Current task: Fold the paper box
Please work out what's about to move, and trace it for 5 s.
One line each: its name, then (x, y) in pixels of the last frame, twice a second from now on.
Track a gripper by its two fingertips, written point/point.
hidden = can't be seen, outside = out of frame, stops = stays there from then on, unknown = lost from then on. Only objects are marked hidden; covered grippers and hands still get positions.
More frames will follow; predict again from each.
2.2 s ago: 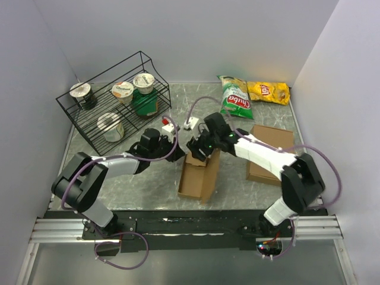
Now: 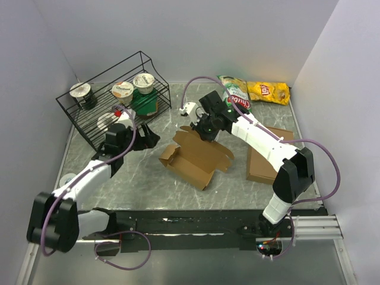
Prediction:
robot's left gripper: (145, 139)/(159, 137) (160, 154)/(167, 152) (165, 158)/(171, 156) (165, 157)/(170, 154) (166, 157)/(170, 155) (174, 158)/(178, 158) (176, 162)/(180, 163) (176, 162)/(181, 162) (177, 161)/(177, 161) stops
robot's right gripper: (203, 139)/(203, 139) (202, 139)/(202, 139) (201, 140)/(201, 140) (201, 140)/(201, 140) (201, 139)/(201, 139) (202, 139)/(202, 139) (200, 140)/(200, 140) (199, 139)/(199, 139) (194, 142)/(201, 134) (218, 138)/(233, 132) (216, 147)/(228, 142)

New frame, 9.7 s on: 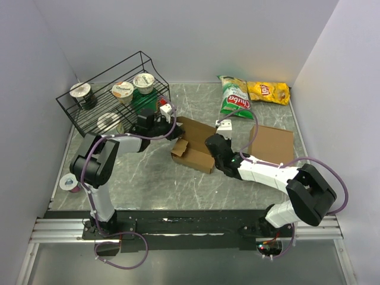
robot's left gripper: (184, 131)/(185, 132) (186, 131)/(187, 131) (184, 134)/(185, 134) (184, 138)/(184, 138) (182, 141)/(182, 141) (177, 146)/(182, 146) (174, 146)/(180, 146) (176, 147)/(181, 147) (179, 149)/(180, 149) stops

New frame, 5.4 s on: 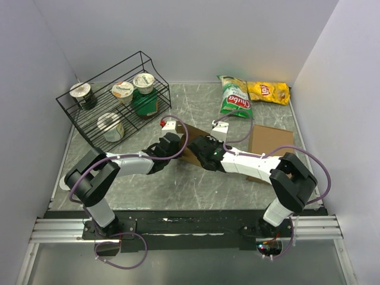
robot's left gripper: (177, 148)/(178, 148) (177, 148)/(178, 148) (177, 149)/(177, 149) (176, 149)/(177, 149) (175, 148)/(176, 148) (175, 148)/(175, 148) (176, 149)/(177, 149) (179, 150)/(179, 150) (178, 150)/(179, 150) (164, 135)/(180, 139) (170, 132)/(182, 137)
robot's right gripper: (218, 147)/(218, 147) (218, 145)/(218, 145) (216, 141)/(216, 141) (216, 143)/(216, 143) (214, 156)/(218, 156) (213, 154)/(230, 155) (204, 128)/(223, 120) (194, 131)/(205, 118) (199, 127)/(199, 127) stops

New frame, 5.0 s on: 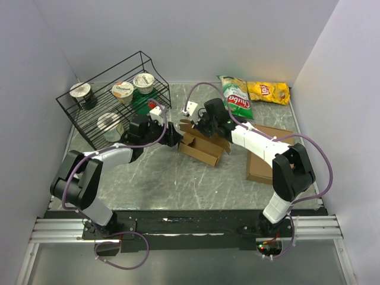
brown folding cardboard box: (204, 144) (204, 148) (204, 149) (204, 150) (206, 150) (206, 151) (205, 153) (204, 155) (202, 156) (200, 157) (198, 156)
robot's left gripper: (171, 131)/(182, 137) (174, 126)/(183, 133) (177, 127)/(185, 133) (187, 132)/(187, 132) (191, 132)/(191, 132) (190, 135)/(190, 135) (189, 137)/(189, 137) (189, 138)/(189, 138) (186, 146)/(186, 146) (183, 147)/(183, 147) (182, 147)/(182, 147)
robot's right gripper: (200, 129)/(200, 129) (201, 131)/(201, 131) (200, 133)/(200, 133) (201, 132)/(201, 132) (204, 130)/(204, 130) (203, 132)/(203, 132) (201, 133)/(201, 133) (200, 135)/(200, 135) (195, 144)/(196, 143) (198, 152)/(212, 140) (206, 175)/(221, 164)

